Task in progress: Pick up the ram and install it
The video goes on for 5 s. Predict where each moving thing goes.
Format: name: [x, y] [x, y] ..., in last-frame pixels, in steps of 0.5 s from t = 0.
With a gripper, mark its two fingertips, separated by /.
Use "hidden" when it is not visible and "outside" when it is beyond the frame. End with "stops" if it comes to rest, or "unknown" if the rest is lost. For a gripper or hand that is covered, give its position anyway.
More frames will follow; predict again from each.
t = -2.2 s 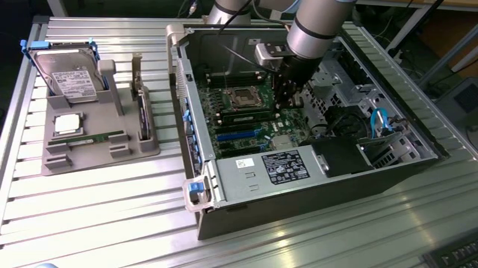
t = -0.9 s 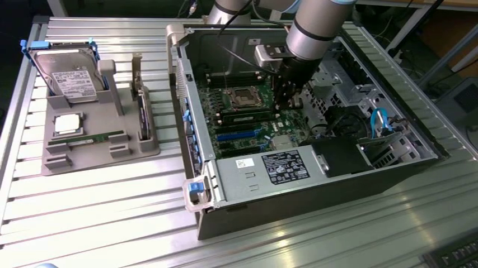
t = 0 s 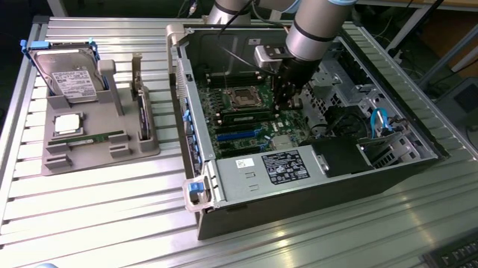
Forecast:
black robot gripper: [276, 112]/[275, 109] [276, 113]/[275, 110] [276, 113]/[275, 110] [276, 113]/[275, 110] [276, 113]/[275, 110] [274, 111]/[273, 108] [269, 110]/[268, 107] [261, 111]/[261, 108] [254, 112]/[254, 109] [249, 112]/[248, 109] [248, 112]/[247, 109]

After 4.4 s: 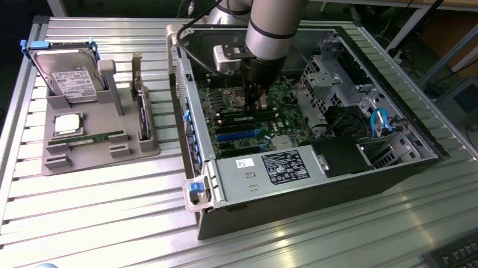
black robot gripper: [249, 112]/[249, 109] [248, 112]/[248, 109] [245, 112]/[244, 109] [240, 112]/[240, 109] [240, 112]/[239, 109] stops

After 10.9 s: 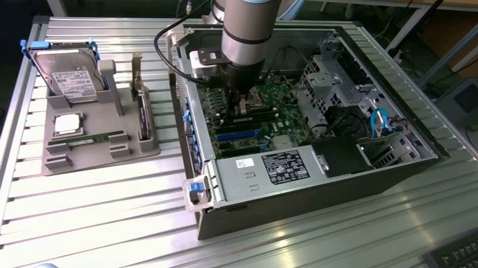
black robot gripper: [232, 117]/[231, 114] [233, 115]/[232, 112] [235, 113]/[234, 110] [241, 112]/[240, 109] [246, 111]/[245, 108] [250, 109]/[249, 106] [255, 105]/[255, 102] [260, 103]/[259, 100] stops

